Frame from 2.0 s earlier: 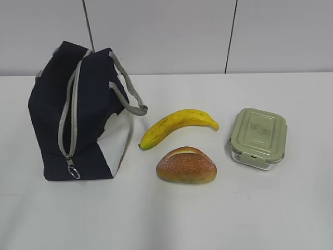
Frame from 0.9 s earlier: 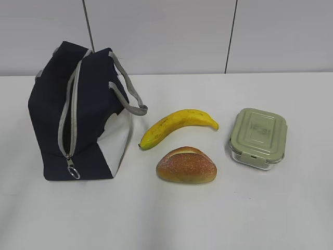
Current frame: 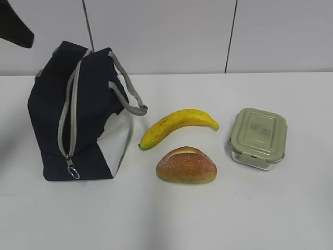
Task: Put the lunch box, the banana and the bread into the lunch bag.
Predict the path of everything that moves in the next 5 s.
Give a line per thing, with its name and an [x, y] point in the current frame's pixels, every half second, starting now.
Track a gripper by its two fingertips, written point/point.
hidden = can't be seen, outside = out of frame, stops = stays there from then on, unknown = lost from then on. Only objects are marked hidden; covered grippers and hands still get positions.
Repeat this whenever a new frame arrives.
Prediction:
robot's left gripper: outside/[22, 41] [34, 67]/[53, 64] [47, 75]/[61, 72] [56, 70]/[56, 70] stops
robot's right gripper: outside outside outside outside outside outside outside outside [288, 138]/[317, 147] [280, 125]/[300, 137] [274, 134]/[288, 148]

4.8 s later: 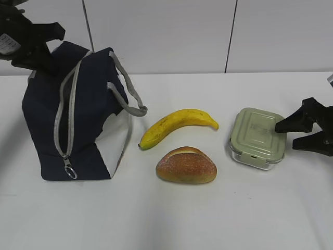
navy and white lunch bag: [79, 114] [79, 114] [79, 114] [79, 114] [81, 112] [86, 110] [90, 108] [90, 108] [92, 108] [94, 108] [94, 108]
lunch box with green lid: [258, 138] [255, 137] [253, 137] [251, 137] [240, 115] [224, 81] [204, 48] [148, 32] [124, 59] [126, 83] [119, 92]
robot's left gripper: [58, 72]/[58, 72] [58, 73]/[58, 73] [58, 74]/[58, 74] [58, 74]/[58, 74] [61, 73]/[61, 73] [67, 69]/[67, 69] [74, 65]/[74, 65] [75, 65]/[75, 65] stops
robot's right gripper: [277, 132]/[293, 145] [264, 139]/[274, 153] [264, 138]/[271, 149] [263, 138]/[270, 149] [264, 128]/[270, 139] [263, 94]/[269, 107] [221, 43]/[228, 61] [165, 7]/[174, 29] [134, 47]/[146, 66] [143, 69]/[157, 82] [127, 76]/[143, 86]

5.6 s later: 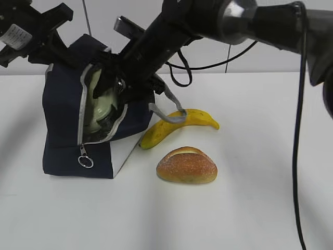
lunch box with green lid: [105, 100] [98, 113] [96, 117] [95, 119] [94, 120] stops
robot's right gripper: [102, 90]/[120, 97] [94, 104]/[111, 111] [86, 102]/[107, 113] [92, 91]/[115, 103] [124, 47]/[146, 61] [168, 15]/[194, 19] [206, 58]/[232, 53] [210, 88]/[229, 77] [198, 105]/[218, 98] [172, 82]/[194, 92] [166, 99]/[188, 111]

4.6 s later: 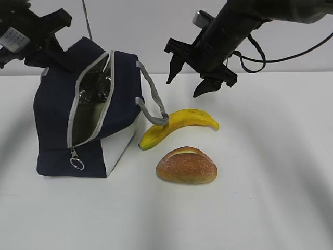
yellow banana: [177, 124] [177, 124] [177, 124] [177, 124] [177, 124] [180, 120] [198, 87] [184, 63] [152, 45] [106, 74] [110, 81]
robot's right gripper: [171, 81]/[194, 91] [164, 101]/[185, 114] [166, 98]/[184, 113] [168, 108]/[184, 124] [167, 114]/[182, 130] [168, 116]/[176, 126] [196, 81]/[209, 86] [184, 45]/[198, 47] [145, 19]/[160, 27] [108, 43]/[127, 51] [124, 63]/[142, 67]

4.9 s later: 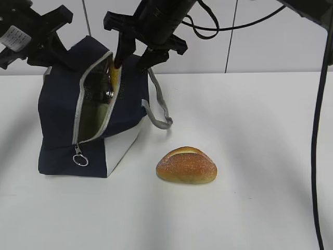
yellow banana: [111, 81] [109, 82] [108, 82] [108, 82] [108, 82] [108, 82] [108, 82] [109, 83] [111, 83] hidden [115, 86]
brown bread roll: [186, 166] [186, 166] [186, 166] [186, 166] [186, 166] [185, 164] [184, 146] [166, 100] [125, 70] [114, 89] [114, 102]
robot's right gripper: [121, 63]/[139, 67] [133, 29]/[152, 32] [188, 79]/[207, 73] [215, 148]/[229, 133] [190, 159]/[203, 135] [187, 172]/[193, 152] [187, 158]/[191, 147] [180, 100]/[186, 89] [128, 61]/[139, 55] [119, 92]/[133, 93] [100, 84]/[124, 92]

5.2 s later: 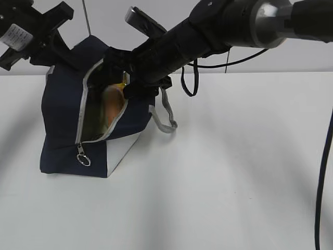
navy and white lunch bag: [94, 108] [94, 108] [94, 108] [93, 108] [101, 105] [123, 96] [157, 84] [162, 94] [166, 102] [169, 103] [170, 103]
yellow banana: [115, 86] [115, 86] [115, 86] [114, 86] [118, 81] [129, 70] [157, 63] [161, 73] [165, 80] [166, 82] hidden
robot's left gripper: [80, 68]/[80, 68] [80, 69]/[80, 69] [80, 69]/[80, 69] [80, 69]/[80, 69] [80, 69]/[80, 69] [99, 51]/[99, 51] [139, 43]/[139, 43] [146, 58]/[146, 58] [144, 63]/[148, 57] [117, 69]/[129, 56] [63, 65]/[80, 57]
robot's right gripper: [100, 84]/[125, 92] [120, 60]/[141, 71] [164, 61]/[178, 66] [149, 84]/[160, 90] [145, 90]/[146, 90] [156, 60]/[157, 60] [182, 43]/[182, 43] [183, 58]/[184, 58] [181, 58]/[193, 59] [181, 38]/[204, 37] [170, 41]/[196, 24]

